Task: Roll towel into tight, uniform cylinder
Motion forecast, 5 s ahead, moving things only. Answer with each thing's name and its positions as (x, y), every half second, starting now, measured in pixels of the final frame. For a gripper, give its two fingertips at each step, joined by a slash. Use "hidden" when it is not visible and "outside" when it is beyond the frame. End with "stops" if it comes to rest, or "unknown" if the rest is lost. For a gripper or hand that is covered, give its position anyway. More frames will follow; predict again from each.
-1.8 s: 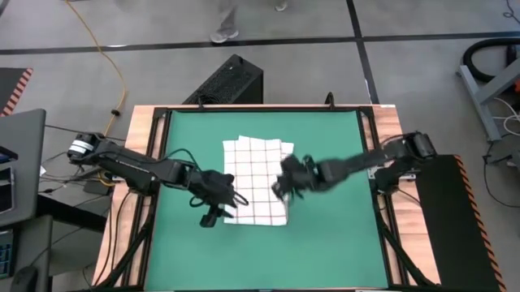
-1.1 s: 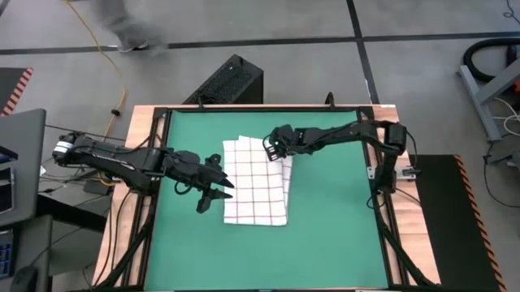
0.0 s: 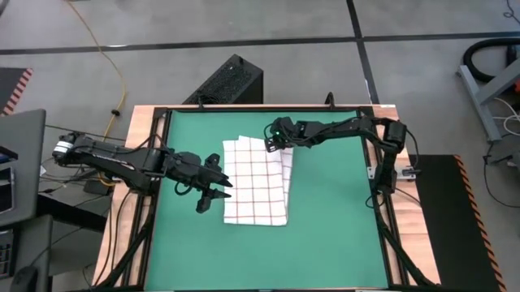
white checkered towel: (257, 181) (257, 181) (256, 182) (260, 182) (265, 182) (271, 181) (277, 181) stops
robot's left gripper: (233, 187)/(232, 195) (233, 187)/(232, 195) (233, 186)/(232, 195) (233, 186)/(232, 195) (233, 187)/(232, 196) (233, 187)/(232, 196) (236, 187)/(235, 196) (250, 206)/(247, 214) (272, 223)/(270, 232) (278, 223)/(277, 231) (269, 230)/(266, 237)
robot's right gripper: (273, 140)/(281, 138) (272, 142)/(280, 139) (271, 147)/(276, 145) (275, 144)/(275, 144) (287, 149)/(287, 149) (306, 153)/(306, 153) (316, 163)/(319, 162) (314, 165)/(324, 160) stops

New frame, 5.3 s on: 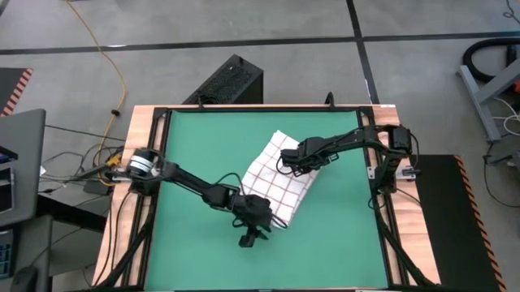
white checkered towel: (277, 181) (277, 181) (277, 182) (277, 186) (272, 188) (266, 188) (265, 189) (266, 187) stops
robot's left gripper: (271, 233)/(268, 240) (280, 222)/(280, 222) (276, 221)/(276, 222) (259, 231)/(259, 231) (248, 231)/(248, 231) (240, 227)/(240, 227) (239, 227)/(239, 227) (235, 225)/(235, 225) (234, 228)/(234, 228) (251, 225)/(251, 226) (253, 217)/(250, 228)
robot's right gripper: (310, 165)/(320, 161) (309, 165)/(318, 161) (307, 165)/(317, 161) (312, 163)/(321, 158) (301, 170)/(305, 160) (305, 190)/(305, 179) (304, 186)/(304, 182) (300, 155)/(300, 155) (305, 187)/(305, 187) (307, 194)/(307, 194) (304, 195)/(304, 195)

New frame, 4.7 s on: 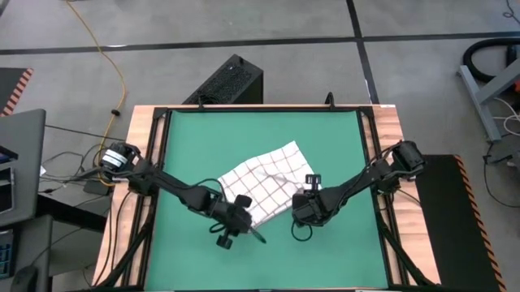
robot's left gripper: (250, 228)/(248, 232) (253, 219)/(251, 230) (255, 216)/(254, 227) (256, 218)/(255, 229) (252, 218)/(251, 226) (249, 219)/(248, 223) (250, 220)/(250, 223) (251, 219)/(250, 225) (247, 218)/(247, 222) (245, 214)/(245, 214) (240, 214)/(240, 214)

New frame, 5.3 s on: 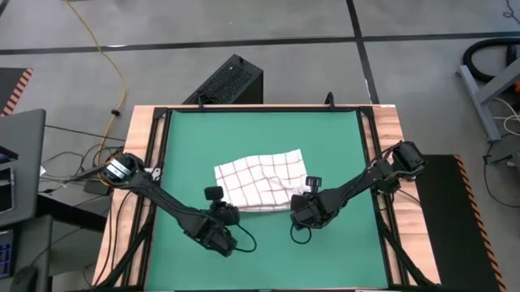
robot's right gripper: (304, 197)/(304, 197) (298, 208)/(298, 207) (298, 214)/(298, 212) (304, 223)/(306, 213) (304, 219)/(305, 210) (303, 217)/(305, 210) (308, 198)/(308, 197) (308, 198)/(308, 197) (311, 214)/(311, 213) (311, 220)/(312, 214) (310, 221)/(311, 214)

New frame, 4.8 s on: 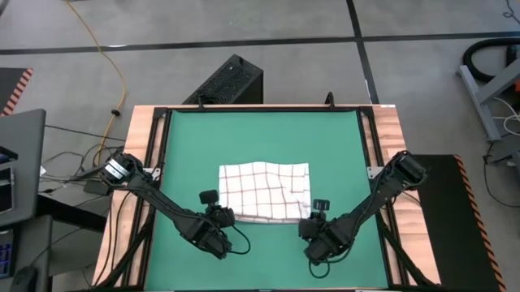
robot's left gripper: (226, 210)/(226, 210) (226, 210)/(226, 210) (224, 214)/(224, 214) (226, 220)/(226, 230) (242, 226)/(242, 227) (236, 214)/(236, 214) (234, 216)/(234, 216) (231, 218)/(231, 218) stops
robot's right gripper: (308, 224)/(309, 217) (309, 218)/(310, 211) (307, 214)/(307, 213) (306, 212)/(306, 211) (305, 209)/(305, 209) (306, 209)/(306, 208) (311, 170)/(311, 169) (316, 202)/(316, 201) (314, 218)/(314, 216) (312, 231)/(312, 223) (313, 227)/(314, 219)

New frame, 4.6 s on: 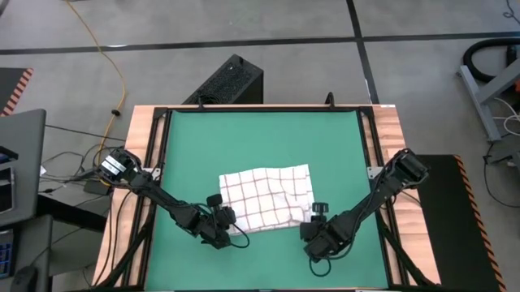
white checkered towel: (267, 199) (267, 199) (267, 199) (267, 199) (265, 201) (262, 204) (259, 206) (259, 207) stops
robot's left gripper: (229, 219)/(229, 219) (229, 219)/(229, 219) (229, 219)/(229, 219) (229, 218)/(229, 218) (229, 218)/(229, 218) (228, 221)/(228, 221) (234, 218)/(234, 218) (239, 232)/(239, 232) (228, 233)/(228, 233) stops
robot's right gripper: (312, 231)/(311, 224) (311, 228)/(312, 220) (309, 228)/(311, 220) (308, 220)/(311, 212) (309, 207)/(309, 206) (304, 211)/(304, 211) (300, 229)/(300, 228) (297, 230)/(297, 225) (303, 228)/(300, 221) (299, 218)/(295, 212) (297, 214)/(294, 209)

